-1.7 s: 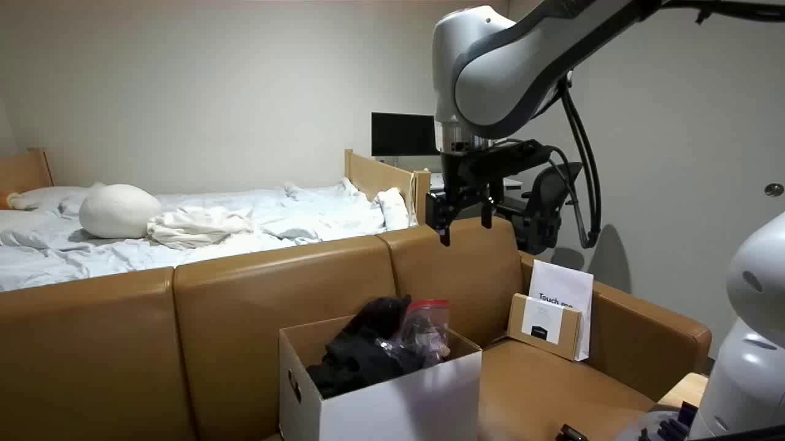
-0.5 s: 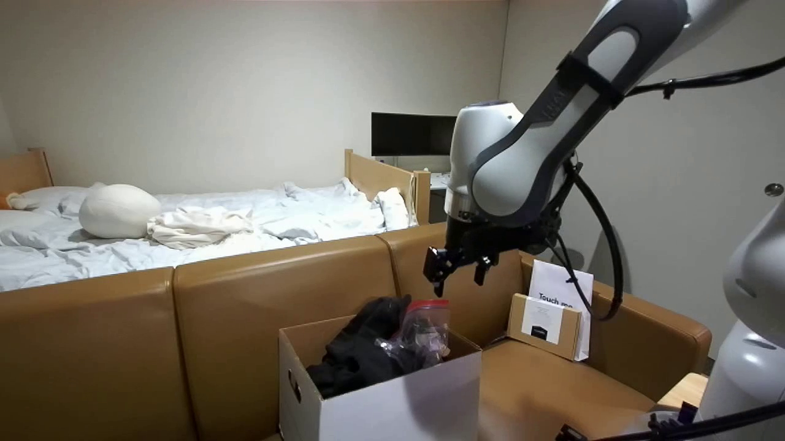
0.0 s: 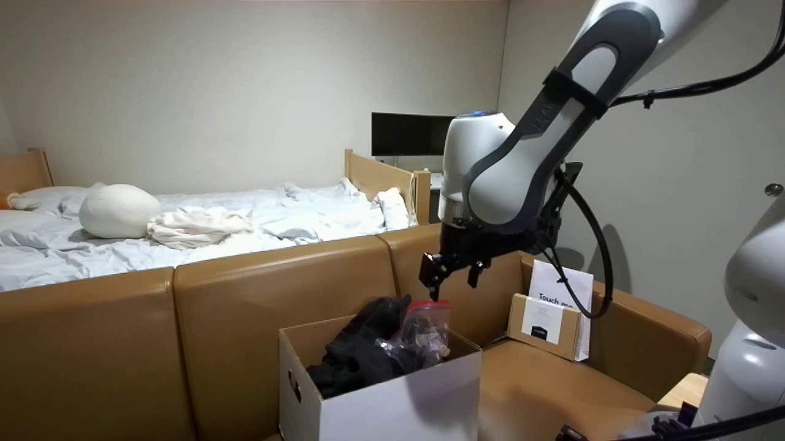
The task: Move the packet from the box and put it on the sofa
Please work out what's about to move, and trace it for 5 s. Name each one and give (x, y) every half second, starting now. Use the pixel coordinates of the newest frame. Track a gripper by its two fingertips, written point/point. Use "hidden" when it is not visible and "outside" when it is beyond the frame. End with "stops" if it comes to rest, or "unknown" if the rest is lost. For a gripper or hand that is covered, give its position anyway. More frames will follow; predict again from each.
clear zip bag with red seal: (421, 334) (416, 338) (411, 342) (414, 340) (416, 330) (422, 318) (437, 330) stops
gripper: (470, 286)/(435, 298) (459, 296)/(428, 303) (416, 324)/(389, 325) (412, 338)/(400, 336) (404, 305)/(403, 304) (407, 248)/(406, 246) (402, 225)/(402, 224) (417, 279)/(406, 268) (433, 291)/(406, 278) (463, 314)/(433, 314) (464, 294)/(438, 304)

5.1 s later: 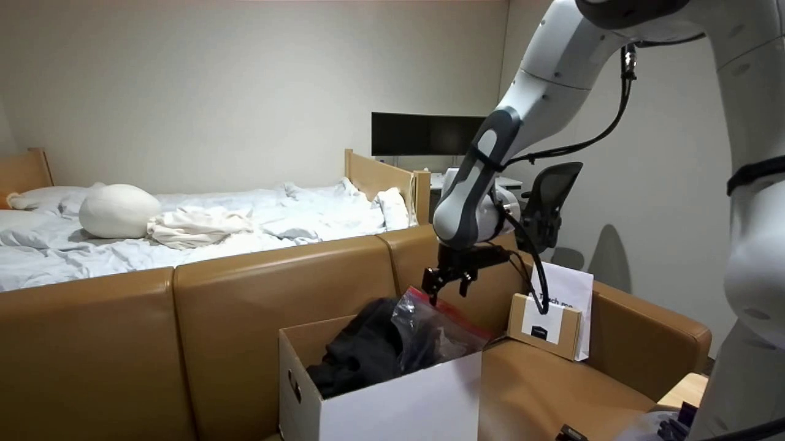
clear zip bag with red seal: (437, 330) (438, 334) (434, 332) (433, 333) (432, 334) (433, 332) (430, 327) (403, 315) (367, 306) (357, 304) (357, 304)
gripper: (462, 295)/(434, 304) (459, 320)/(427, 320) (425, 317)/(399, 307) (421, 341)/(411, 337) (417, 329)/(415, 328) (414, 310)/(413, 308) (418, 299)/(417, 297) (383, 273)/(382, 271) (370, 225)/(370, 222) (366, 238)/(366, 237) (361, 268)/(353, 253)

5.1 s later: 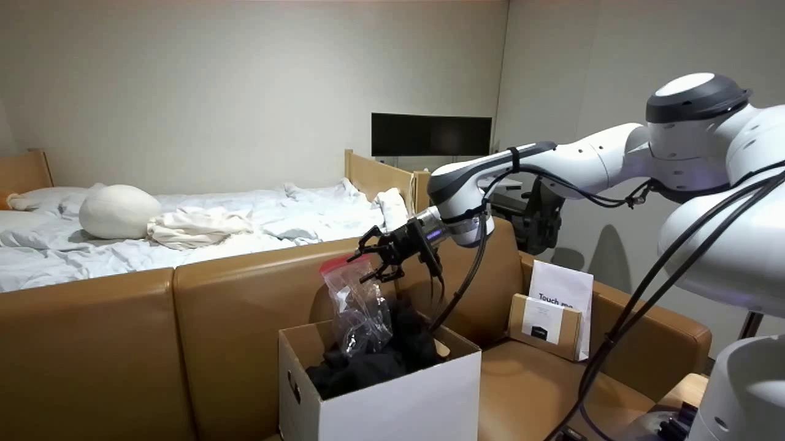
clear zip bag with red seal: (357, 304) (357, 304) (356, 305) (356, 305) (356, 305) (353, 306) (352, 309) hidden (378, 321) (388, 295) (400, 265)
gripper: (360, 280)/(348, 261) (364, 326)/(335, 305) (381, 346)/(349, 340) (387, 334)/(357, 341) (384, 309)/(360, 326) (369, 292)/(340, 306) (391, 320)/(373, 330) (386, 323)/(382, 324) (379, 320)/(377, 321) (400, 284)/(398, 284) (415, 255)/(413, 255)

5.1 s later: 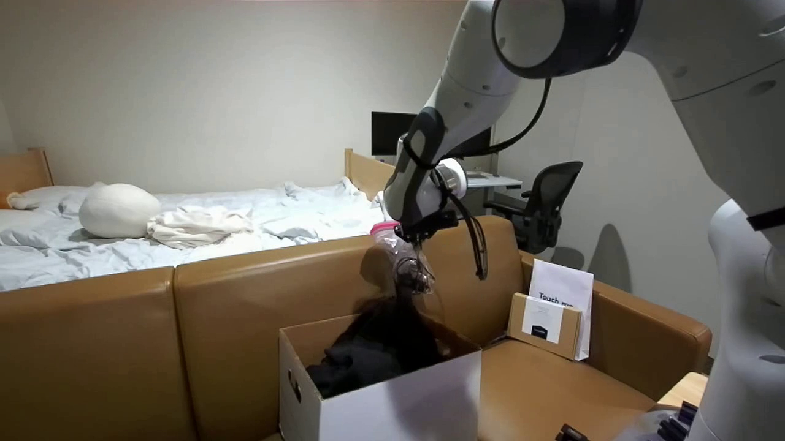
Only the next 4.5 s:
clear zip bag with red seal: (404, 257) (449, 254) (495, 251) (527, 259) (508, 308) (500, 328) stops
gripper: (419, 248)/(417, 249) (471, 237)/(469, 237) (523, 234)/(521, 234) (546, 236)/(541, 237) (552, 229)/(532, 230) (540, 238)/(509, 240) (504, 248)/(472, 248) (466, 239)/(434, 236) (466, 233)/(439, 227) (491, 227)/(472, 218)

